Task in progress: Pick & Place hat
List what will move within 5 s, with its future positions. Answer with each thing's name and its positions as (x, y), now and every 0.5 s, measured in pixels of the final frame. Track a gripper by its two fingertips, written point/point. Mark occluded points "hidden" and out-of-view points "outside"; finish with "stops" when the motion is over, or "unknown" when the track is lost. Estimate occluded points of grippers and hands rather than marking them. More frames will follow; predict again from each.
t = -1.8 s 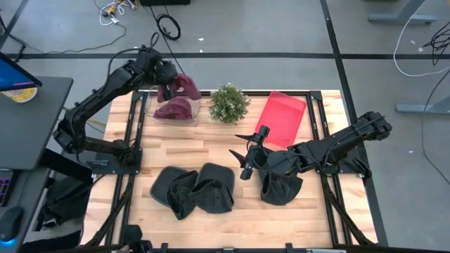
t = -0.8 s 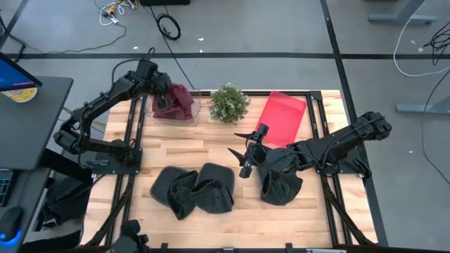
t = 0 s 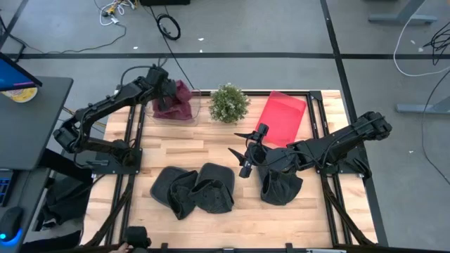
maroon cap: (173, 98) (175, 106) stops
robot's left gripper: (167, 87)/(167, 87) (173, 106)/(173, 106) (170, 108)/(170, 108) (168, 99)/(171, 107) (168, 102)/(171, 114) (161, 94)/(165, 107) (178, 125)/(179, 139) (193, 162)/(190, 177) (193, 170)/(189, 184) stops
robot's right gripper: (229, 148)/(235, 134) (228, 147)/(234, 133) (228, 149)/(233, 135) (228, 149)/(233, 135) (228, 149)/(233, 135) (228, 149)/(233, 135) (230, 150)/(235, 136) (245, 160)/(250, 148) (257, 172)/(264, 164) (258, 179)/(266, 172) (265, 176)/(266, 176)

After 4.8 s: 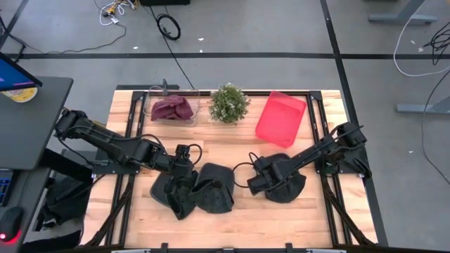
black cap: (282, 179) (277, 171) (273, 160) (271, 140) (256, 133) (239, 122) (232, 119) (231, 121) (230, 123) (229, 124) (222, 131)
robot's left gripper: (193, 167)/(189, 181) (193, 167)/(189, 181) (193, 167)/(189, 181) (202, 158)/(197, 172) (211, 149)/(209, 162) (199, 139)/(200, 149) (203, 137)/(204, 146) (213, 133)/(214, 141) (216, 131)/(217, 135) (213, 130)/(213, 130) (212, 131)/(212, 131)
robot's right gripper: (261, 178)/(268, 173) (268, 176)/(269, 176) (268, 160)/(268, 160) (273, 132)/(273, 131) (254, 135)/(254, 135) (246, 120)/(246, 120) (250, 116)/(250, 116) (249, 119)/(249, 119) (249, 120)/(249, 120) (243, 129)/(241, 127) (246, 146)/(245, 133)

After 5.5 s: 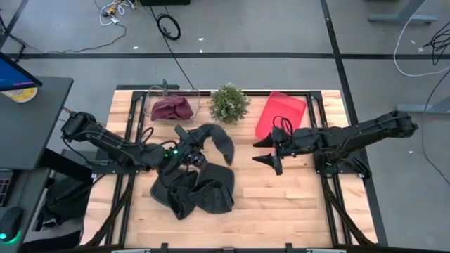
black cap: (214, 139) (212, 133) (212, 130) (212, 128) (215, 126) (226, 121) (240, 116) (265, 112) (275, 109) (277, 108) (281, 109)
robot's right gripper: (253, 158)/(253, 146) (244, 152)/(246, 137) (217, 146)/(223, 127) (215, 130)/(227, 113) (221, 124)/(224, 119) (224, 123)/(225, 122) (252, 109)/(252, 109) (278, 109)/(278, 109) (285, 104)/(285, 104) (285, 103)/(285, 103) (285, 109)/(285, 109)

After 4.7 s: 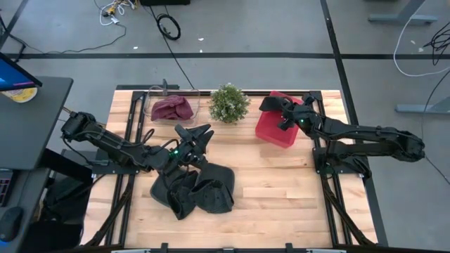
robot's left gripper: (211, 125)/(213, 131) (213, 126)/(215, 131) (211, 124)/(214, 130) (211, 121)/(214, 126) (211, 120)/(213, 126) (210, 120)/(213, 126) (207, 121)/(210, 127) (206, 146)/(208, 154) (194, 170)/(197, 179) (186, 182)/(192, 196) (188, 185)/(191, 194)
robot's right gripper: (285, 103)/(285, 103) (287, 109)/(287, 109) (285, 108)/(285, 108) (290, 109)/(290, 109) (288, 113)/(290, 112) (282, 110)/(293, 103) (274, 116)/(283, 106) (266, 140)/(269, 131) (261, 148)/(263, 138) stops

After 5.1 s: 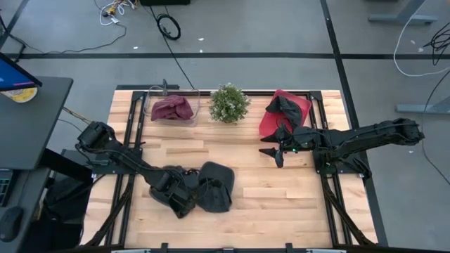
black cap: (214, 187) (213, 182) (213, 176) (214, 180) (216, 191) (217, 196) (217, 197) (218, 198) (220, 197) (232, 182) (240, 164)
robot's left gripper: (189, 188)/(190, 192) (196, 184)/(196, 185) (205, 162)/(205, 162) (206, 156)/(206, 156) (216, 172)/(216, 172) (218, 192)/(218, 192) (219, 188)/(219, 188) (220, 188)/(220, 188) (221, 185)/(221, 185) (226, 169)/(225, 174) (222, 146)/(223, 152)
robot's right gripper: (259, 150)/(261, 140) (259, 150)/(261, 141) (258, 151)/(259, 141) (258, 156)/(257, 145) (259, 158)/(257, 146) (258, 169)/(253, 156) (241, 175)/(235, 162) (239, 185)/(231, 173) (242, 190)/(234, 180) (237, 175)/(236, 174) (257, 136)/(257, 135)

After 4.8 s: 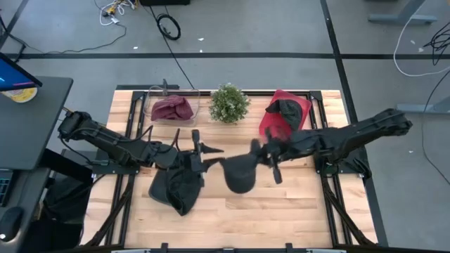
black cap: (240, 171) (240, 154) (239, 136) (237, 121) (233, 117) (230, 114) (230, 114) (232, 121) (233, 126) (232, 129) (231, 131)
robot's left gripper: (224, 152)/(225, 158) (222, 148)/(223, 154) (225, 145)/(227, 154) (225, 138)/(229, 157) (227, 129)/(235, 144) (229, 116)/(239, 128) (225, 118)/(232, 126) (229, 124)/(229, 124) (229, 127)/(229, 128) stops
robot's right gripper: (246, 161)/(246, 160) (275, 111)/(275, 111) (256, 112)/(257, 111) (240, 113)/(241, 113) (233, 110)/(233, 109) (233, 110)/(233, 109) (231, 114)/(232, 113) (231, 120)/(231, 119) (247, 152)/(248, 138) (248, 149)/(252, 133) (243, 139)/(245, 126)

